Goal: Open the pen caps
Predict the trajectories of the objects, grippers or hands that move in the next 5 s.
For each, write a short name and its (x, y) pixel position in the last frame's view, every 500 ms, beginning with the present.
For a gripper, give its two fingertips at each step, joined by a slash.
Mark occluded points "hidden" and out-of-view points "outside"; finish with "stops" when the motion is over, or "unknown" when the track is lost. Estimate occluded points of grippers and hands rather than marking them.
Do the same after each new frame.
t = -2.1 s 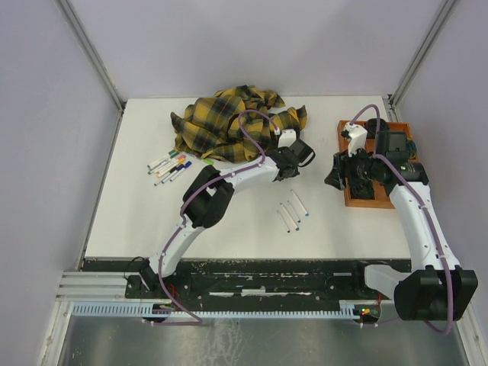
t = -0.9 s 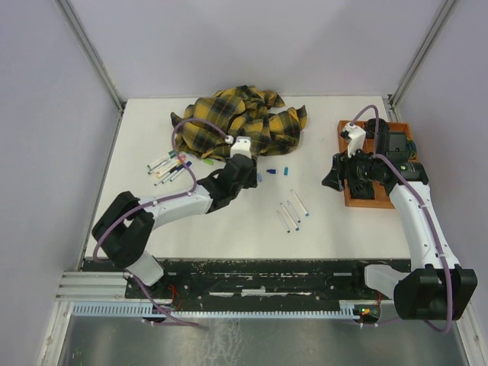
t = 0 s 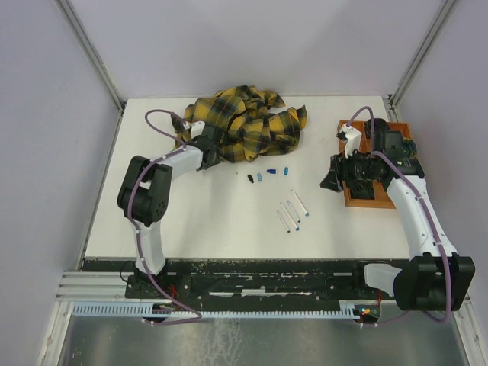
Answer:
white pen with green end: hidden hidden hidden hidden hidden hidden hidden hidden (280, 213) (281, 221) (282, 226)
robot's left gripper: (201, 165)/(211, 162) (202, 164)/(211, 161) (203, 169)/(204, 169) (205, 194)/(207, 193) (204, 192)/(209, 191) (206, 197)/(211, 197) (208, 199)/(209, 199) (221, 204)/(221, 204) (258, 222)/(258, 222) (276, 236)/(276, 237) (277, 236)/(278, 237)
robot's right gripper: (321, 184)/(331, 178) (321, 184)/(331, 178) (321, 184)/(331, 178) (320, 184)/(330, 178) (320, 185)/(330, 178) (319, 185)/(329, 179) (317, 187)/(327, 180) (313, 220)/(311, 194) (303, 228)/(292, 201) (295, 229)/(286, 216) (290, 222)/(289, 221)

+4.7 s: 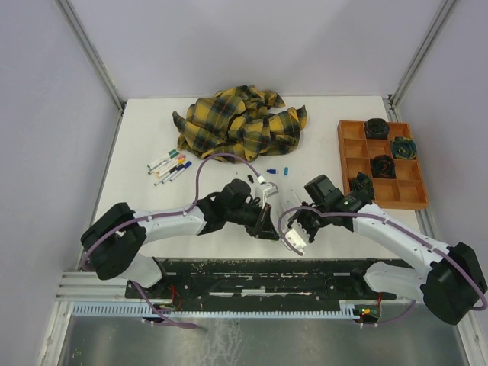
white pen with green end: (281, 226) (283, 223) (291, 209) (297, 200) (301, 196) (300, 189) (298, 187) (296, 187) (294, 188) (291, 189) (297, 185)
light green pen cap: hidden hidden (276, 209) (282, 193) (286, 187) (287, 178) (285, 175) (283, 175) (281, 175) (277, 176) (249, 156)
robot's left gripper: (277, 237)/(278, 238) (270, 224)/(276, 231) (250, 200)/(259, 214) (251, 190)/(256, 207) (249, 186)/(255, 201) (257, 188)/(263, 203) (277, 178)/(282, 187) (287, 173)/(290, 178) (286, 173)/(288, 175) (281, 173)/(281, 173) (232, 127)/(232, 127)
robot's right gripper: (291, 225)/(288, 221) (292, 222)/(291, 221) (290, 212)/(289, 210) (296, 205)/(296, 203) (300, 201)/(300, 199) (298, 195)/(298, 194) (293, 192)/(293, 191) (292, 194)/(292, 193) stops

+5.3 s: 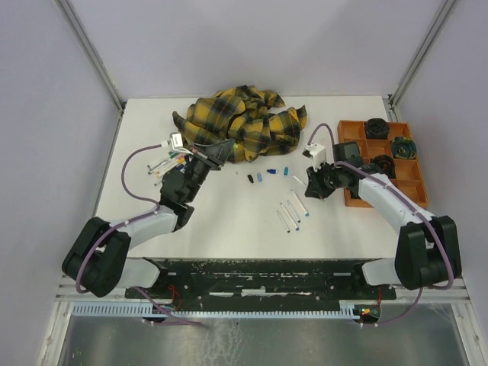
white pen with green end: (303, 185) (309, 191) (310, 197) stops
light green pen cap: (233, 144) (235, 163) (240, 173) (258, 174) (270, 175) hidden hidden hidden (291, 164) stops
robot's left gripper: (233, 139)/(233, 139) (235, 162)/(235, 162) (240, 168)/(240, 168) (252, 169)/(252, 169) (276, 165)/(276, 165) (293, 166)/(293, 166) (294, 169)/(295, 169) (291, 168)/(297, 168) (285, 164)/(290, 164) (213, 171)/(229, 172) (172, 179)/(188, 172)
robot's right gripper: (307, 193)/(307, 193) (314, 197)/(314, 196) (310, 201)/(312, 200) (308, 203)/(312, 201) (311, 191)/(316, 188) (327, 178)/(337, 174) (331, 177)/(340, 174) (333, 176)/(342, 173) (332, 178)/(341, 176) (328, 184)/(335, 180) (328, 185)/(334, 181)

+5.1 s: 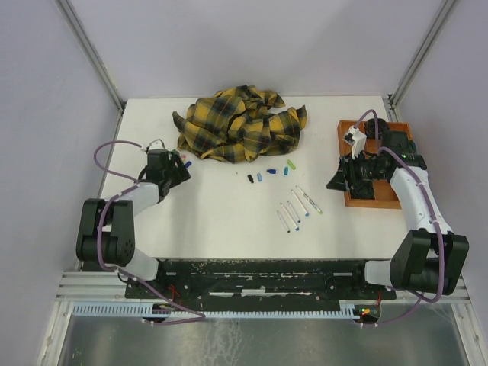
white pen with blue end: hidden hidden hidden (185, 172) (187, 172) (189, 172) (193, 181) (212, 187) (247, 181) (272, 179) (285, 177)
dark blue pen cap: (188, 165) (189, 164) (191, 163) (191, 162) hidden hidden hidden (211, 175) (246, 166) (269, 162) (283, 161)
robot's left gripper: (170, 180)/(186, 172) (168, 179)/(184, 171) (171, 176)/(185, 169) (180, 176)/(189, 172) (188, 174)/(194, 172) (188, 174)/(190, 174) (190, 177)/(190, 177) (210, 188)/(210, 188) (247, 182)/(247, 182) (272, 180)/(272, 180) (286, 179)/(286, 179)
robot's right gripper: (327, 185)/(334, 181) (327, 185)/(334, 181) (327, 186)/(334, 181) (327, 186)/(334, 182) (327, 187)/(334, 183) (327, 187)/(334, 183) (325, 187)/(331, 182) (320, 182)/(325, 176) (308, 181)/(312, 174) (293, 189)/(295, 179) (287, 188)/(289, 181)

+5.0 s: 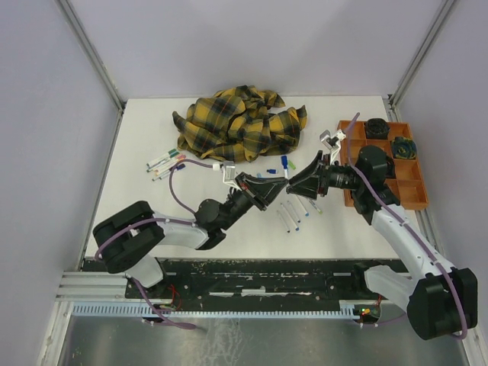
white pen with blue end: (287, 177) (289, 177) (288, 181) (289, 184) (290, 185) (290, 181) (290, 181) (289, 183) (290, 186) (290, 188) (291, 190)
dark blue pen cap: (284, 161) (287, 161) (285, 166) (284, 169) (285, 170) (283, 167) (281, 167) (281, 168) (281, 172) (269, 154) (233, 102)
robot's left gripper: (287, 179)/(287, 179) (290, 179)/(290, 179) (277, 173)/(281, 178) (291, 182)/(292, 186) (294, 183)/(294, 183) (295, 179)/(295, 179) (286, 180)/(289, 184) (280, 176)/(282, 180) (285, 169)/(286, 170) (283, 163)/(283, 163) (232, 88)/(232, 88)
robot's right gripper: (287, 188)/(288, 181) (285, 187)/(285, 187) (286, 191)/(286, 191) (286, 194)/(286, 194) (286, 196)/(287, 195) (283, 192)/(283, 190) (283, 192)/(283, 192) (284, 193)/(284, 193) (284, 197)/(284, 197) (283, 192)/(283, 192) (285, 197)/(285, 197)

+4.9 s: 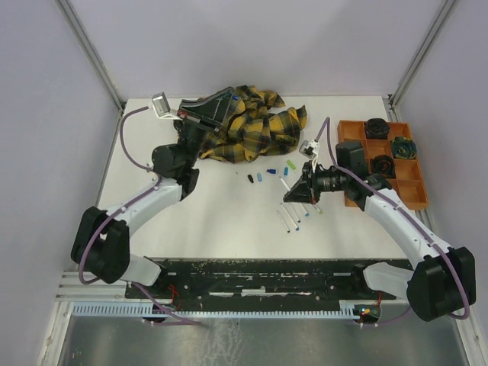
white pen with blue end: (290, 191) (302, 185) (313, 186) (315, 190) (315, 192) stops
dark blue pen cap: (233, 98) (232, 138) (236, 175) (241, 185) (247, 193) (254, 198) (278, 182) hidden hidden (301, 165) (301, 165)
robot's left gripper: (232, 88)/(232, 88) (231, 129)/(231, 129) (237, 167)/(237, 167) (238, 185)/(238, 185) (241, 191)/(241, 191) (257, 190)/(257, 190) (281, 176)/(281, 176) (302, 160)/(302, 160) (302, 161)/(302, 161) (297, 161)/(300, 160) (295, 160)/(299, 158)
robot's right gripper: (284, 197)/(284, 197) (301, 191)/(301, 191) (320, 196)/(320, 196) (325, 198)/(325, 198) (320, 199)/(322, 198) (318, 201)/(322, 199) (322, 188)/(328, 185) (339, 175)/(346, 173) (344, 175)/(350, 173) stops

